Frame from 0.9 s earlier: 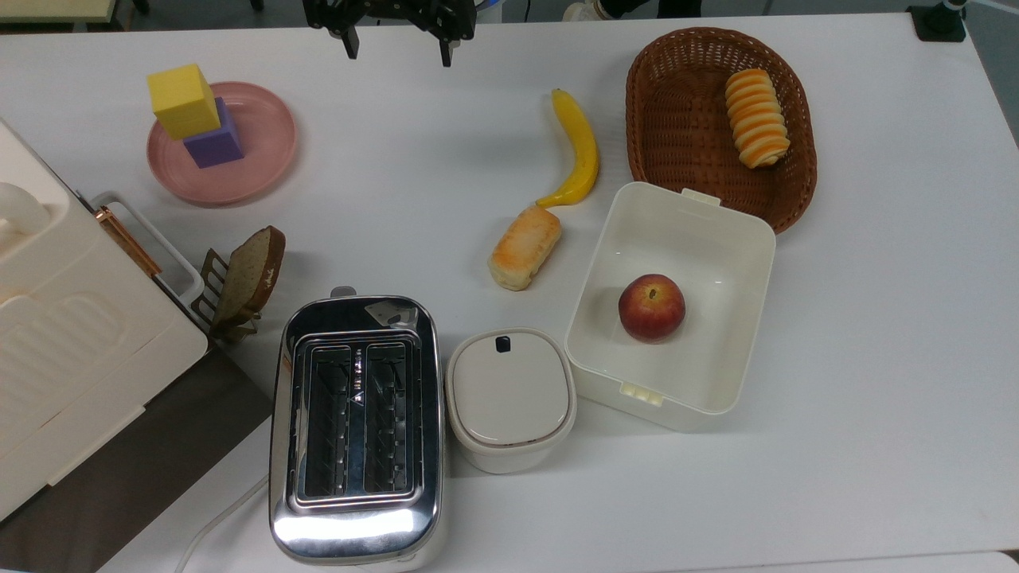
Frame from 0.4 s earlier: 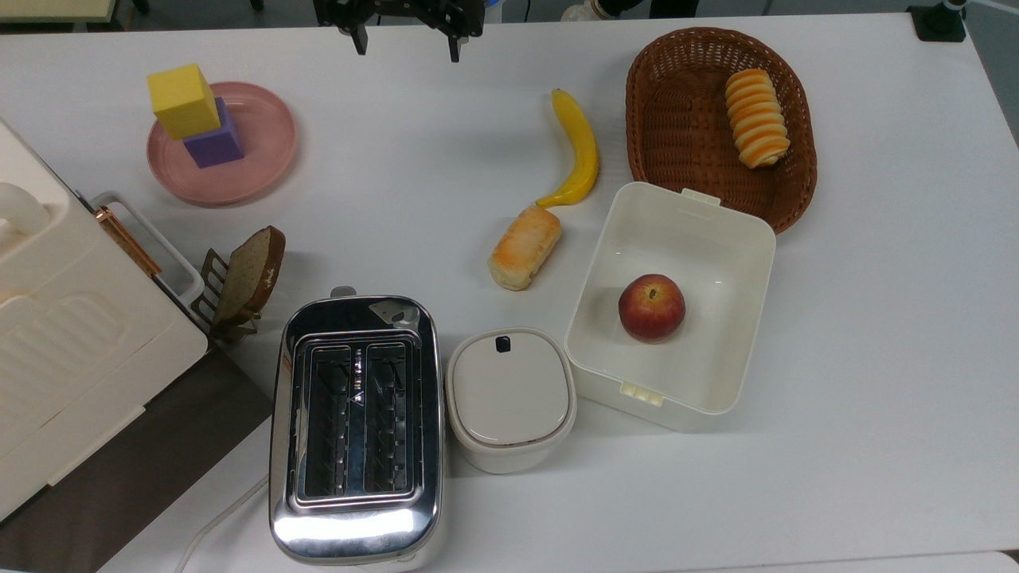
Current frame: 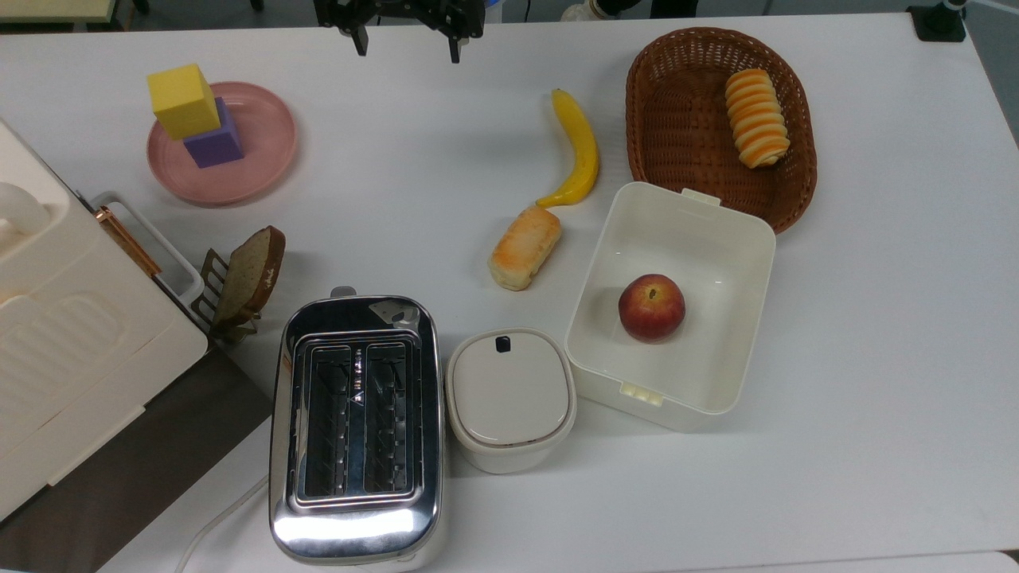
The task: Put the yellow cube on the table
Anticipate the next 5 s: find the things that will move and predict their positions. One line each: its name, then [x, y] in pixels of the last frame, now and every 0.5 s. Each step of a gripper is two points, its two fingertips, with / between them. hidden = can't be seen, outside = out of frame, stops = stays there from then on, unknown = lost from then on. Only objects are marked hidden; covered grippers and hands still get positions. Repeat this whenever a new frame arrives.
gripper: [369, 50]/[453, 56] [380, 70]/[462, 75] [394, 117]/[472, 122] [443, 168]/[512, 192] [480, 186]/[542, 217] [395, 172]/[468, 185] [220, 136]/[300, 133] [154, 106]/[230, 95] [151, 94]/[220, 78] [139, 88]/[207, 70] [142, 93]/[210, 75]

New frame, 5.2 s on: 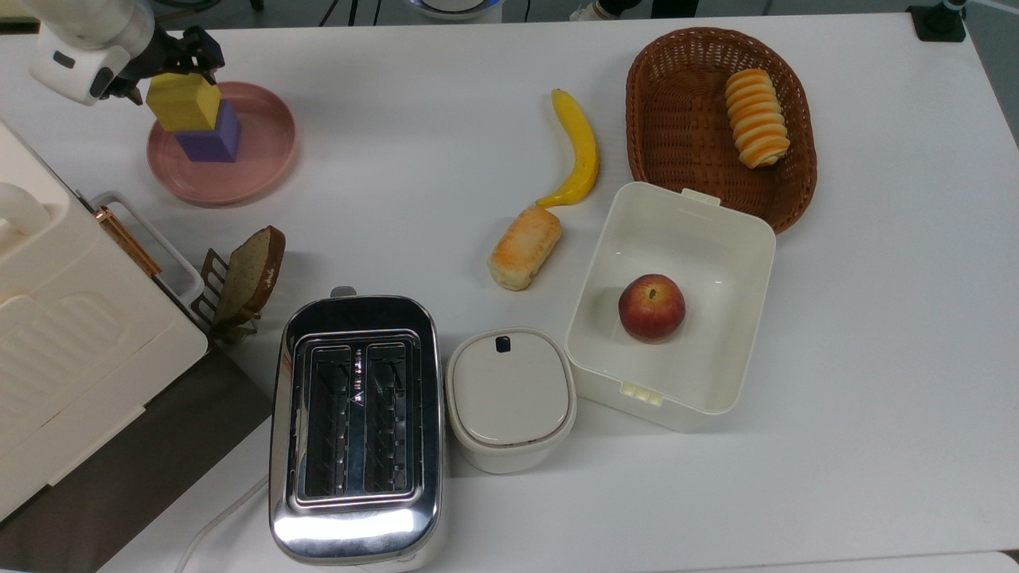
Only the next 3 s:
yellow cube: [185, 99] [189, 93] [320, 113] [414, 148] [404, 196] [392, 199] [392, 199]
gripper: [143, 97]/[210, 79] [165, 88]/[207, 77] [295, 107]/[338, 98] [403, 140]/[445, 136] [383, 157]/[456, 157] [352, 115]/[434, 121] [354, 93]/[435, 98]

